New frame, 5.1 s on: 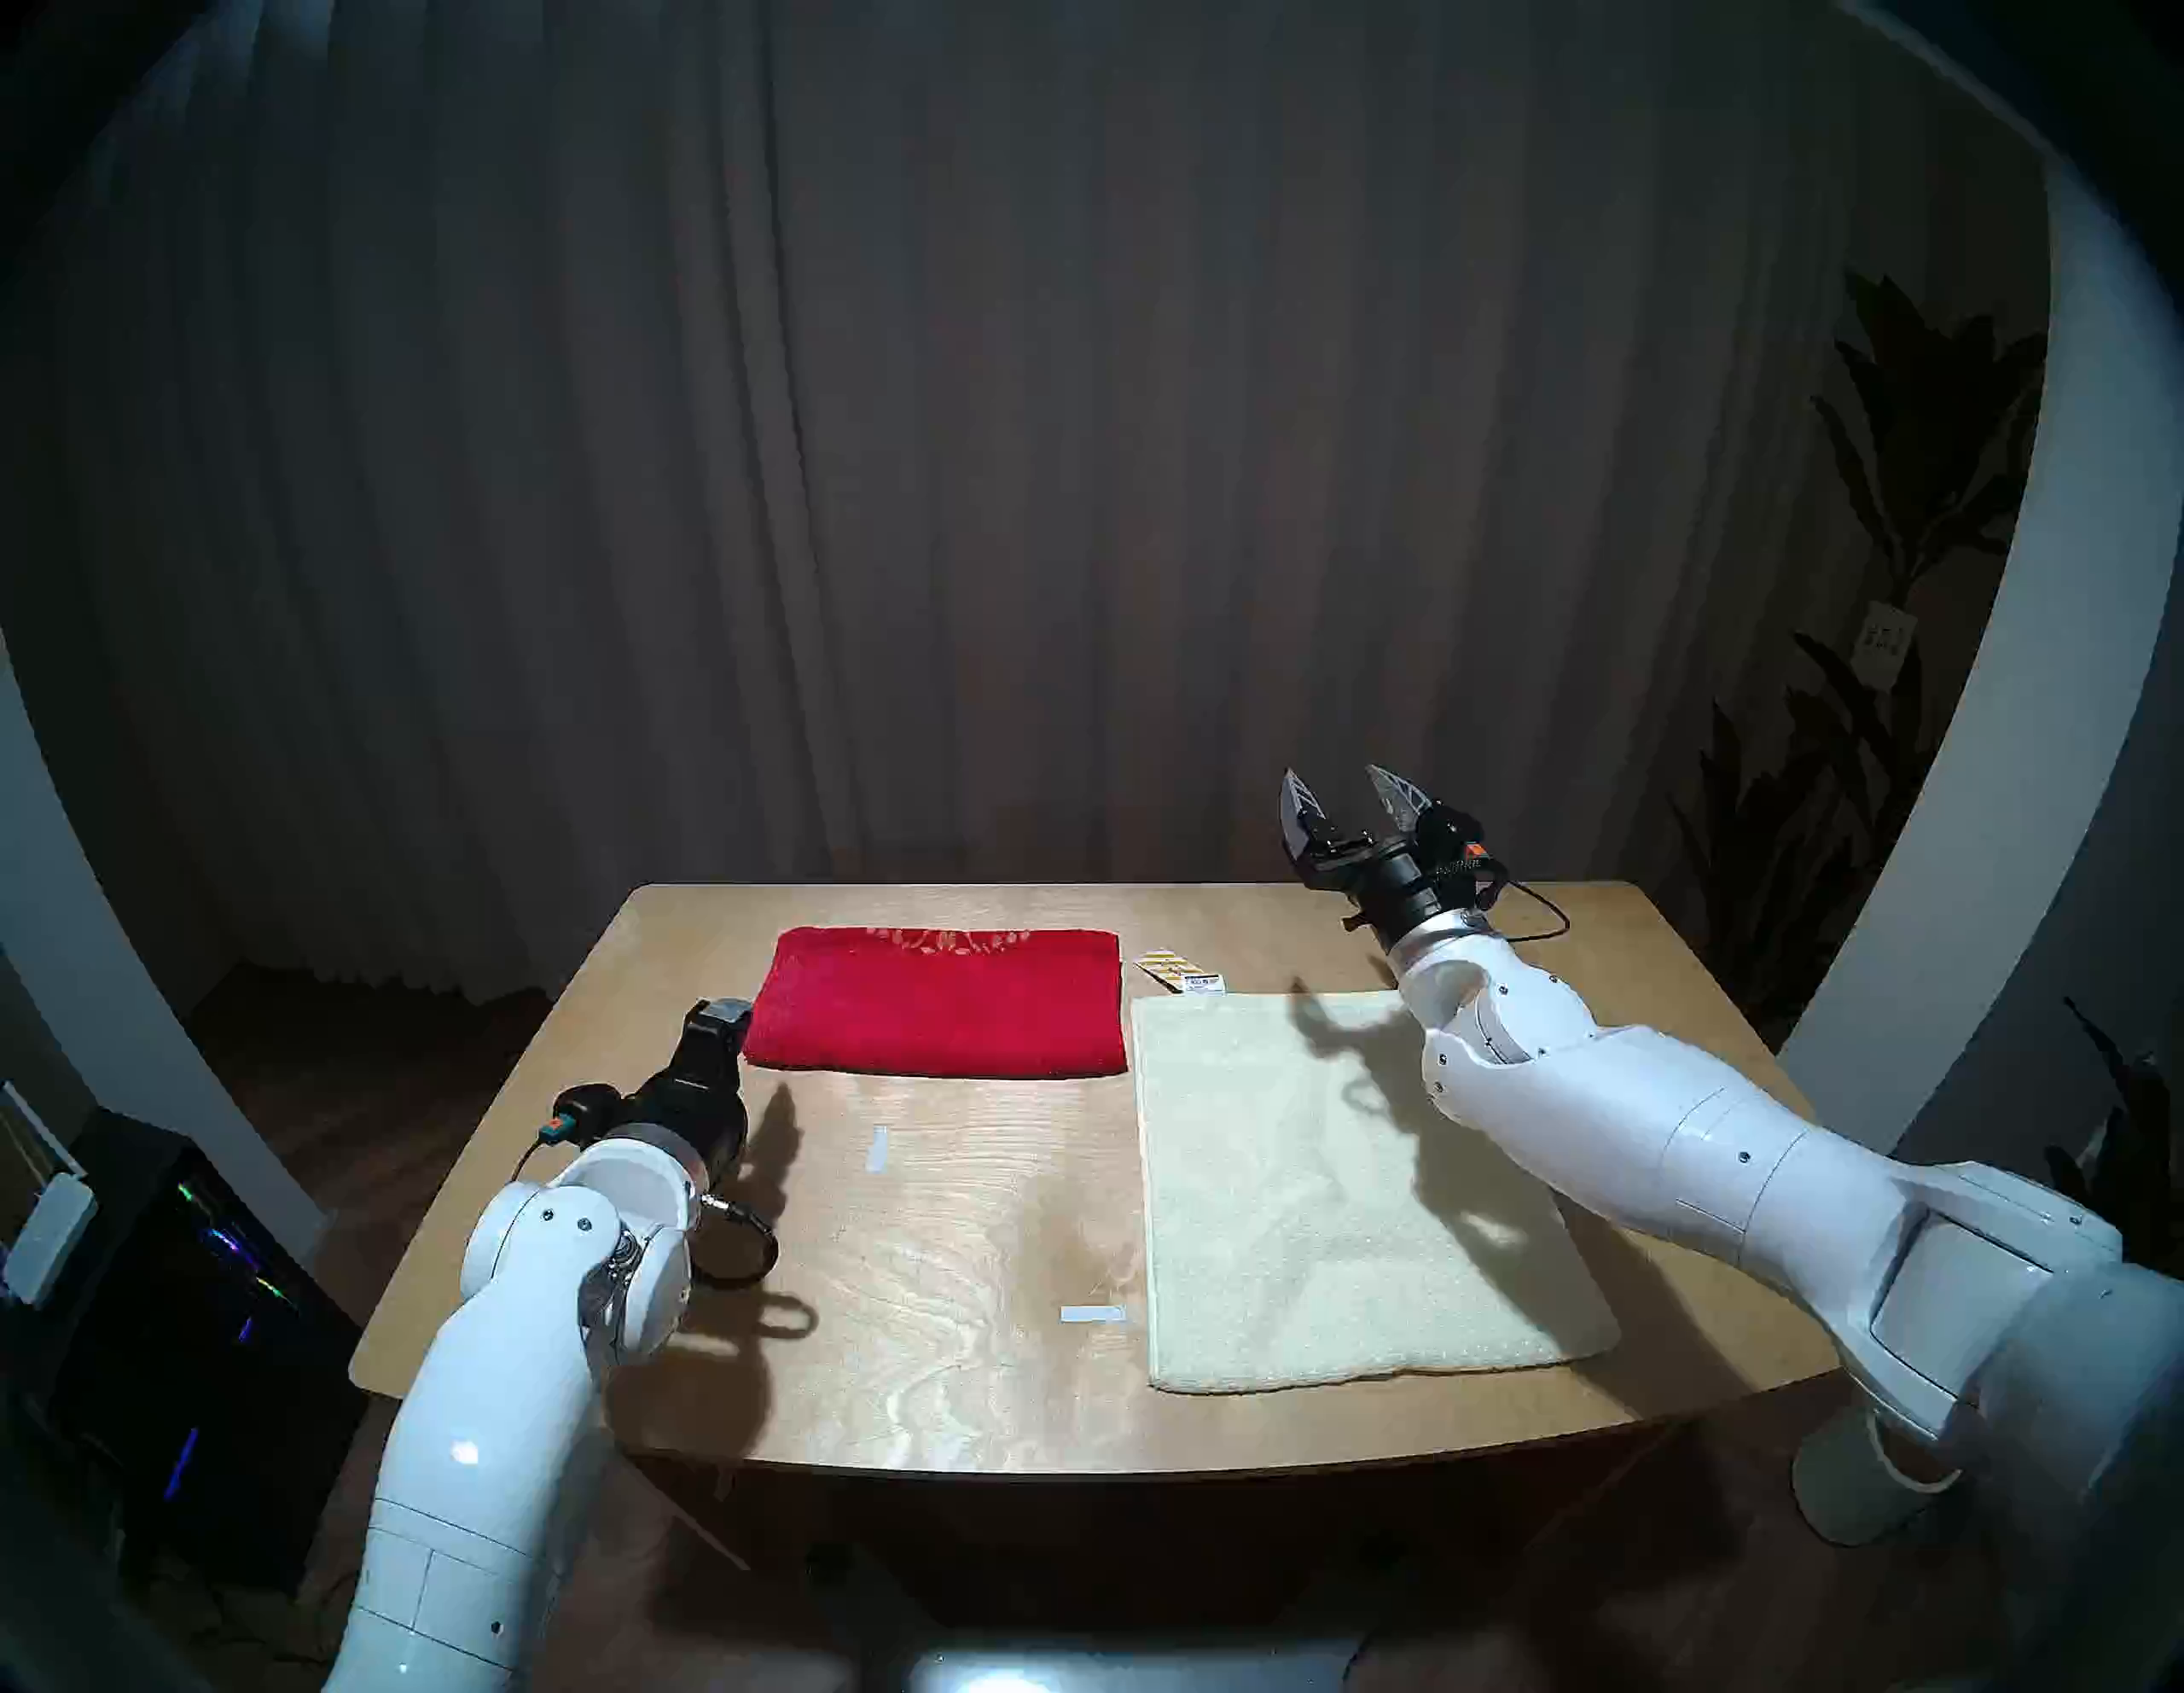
red towel with gold pattern: [938, 1003] [938, 1003] [938, 1003] [938, 1003] [938, 1003] [938, 1003] [938, 1003] [933, 1009] [920, 1022] [905, 1030] [890, 1034]
robot's left gripper: [737, 1092]/[752, 1010] [766, 1103]/[776, 1017] [772, 1097]/[776, 1010] [774, 1084]/[779, 997] [781, 1077]/[790, 991] [783, 1070]/[792, 985] [778, 1064]/[789, 983] [781, 1045]/[781, 1042] [763, 1066]/[763, 1063] [726, 1082]/[726, 1080] [709, 1066]/[710, 1063]
robot's right gripper: [1367, 765]/[1291, 769] [1390, 775]/[1315, 768] [1421, 801]/[1345, 792] [1436, 827]/[1353, 833] [1460, 822]/[1380, 826] [1443, 827]/[1368, 826] [1448, 822]/[1374, 819] [1464, 819]/[1388, 814] [1468, 826]/[1392, 823] [1454, 837]/[1378, 834] [1458, 848]/[1383, 842]

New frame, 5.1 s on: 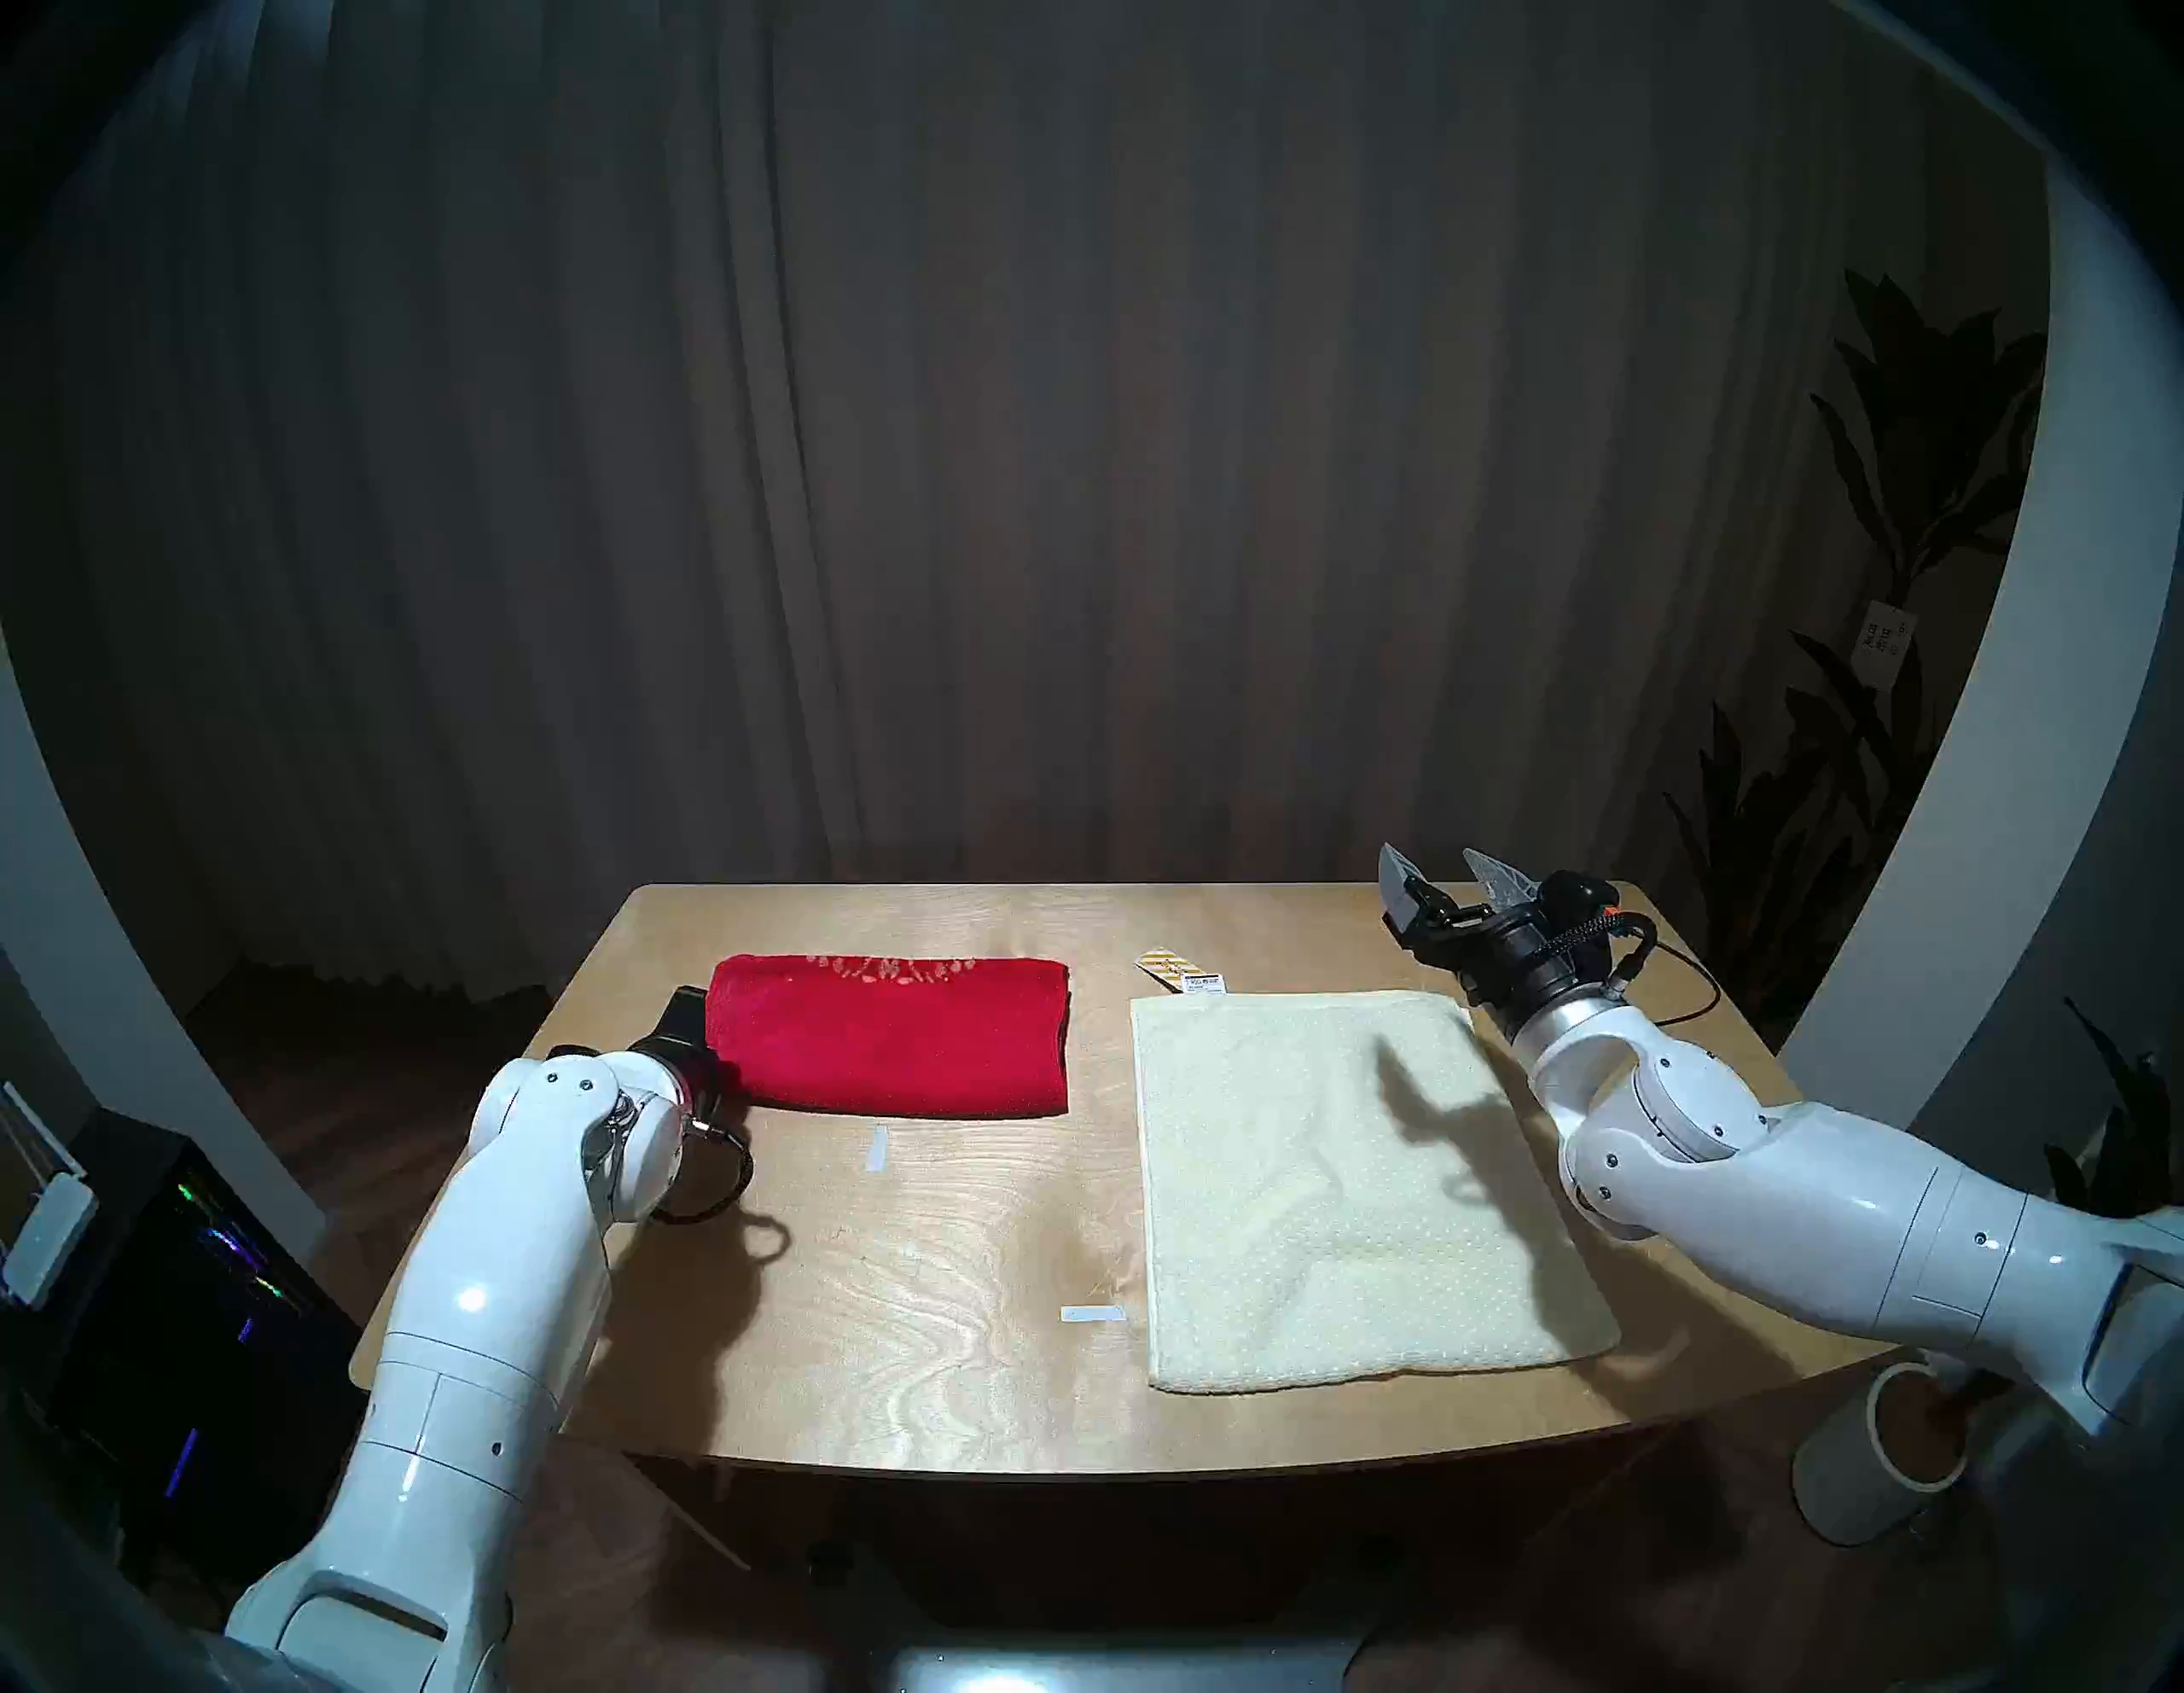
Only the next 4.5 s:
red towel with gold pattern: [887, 1034] [897, 1034] [911, 1034] [940, 1026] [967, 1019] [992, 1015] [1007, 1015] stops
robot's left gripper: [709, 1061]/[709, 1058] [740, 1015]/[741, 1013] [782, 991]/[784, 988] [863, 978]/[865, 976] [923, 968]/[924, 966] [991, 994]/[993, 993] [1044, 991]/[1047, 990] [1076, 1012]/[1079, 1011] [1067, 1058]/[1116, 1044] [1051, 1053]/[1133, 1030]
robot's right gripper: [1461, 850]/[1386, 845] [1475, 857]/[1400, 850] [1488, 864]/[1413, 855] [1497, 876]/[1422, 867] [1510, 874]/[1434, 870] [1513, 874]/[1437, 873] [1524, 875]/[1448, 877] stops

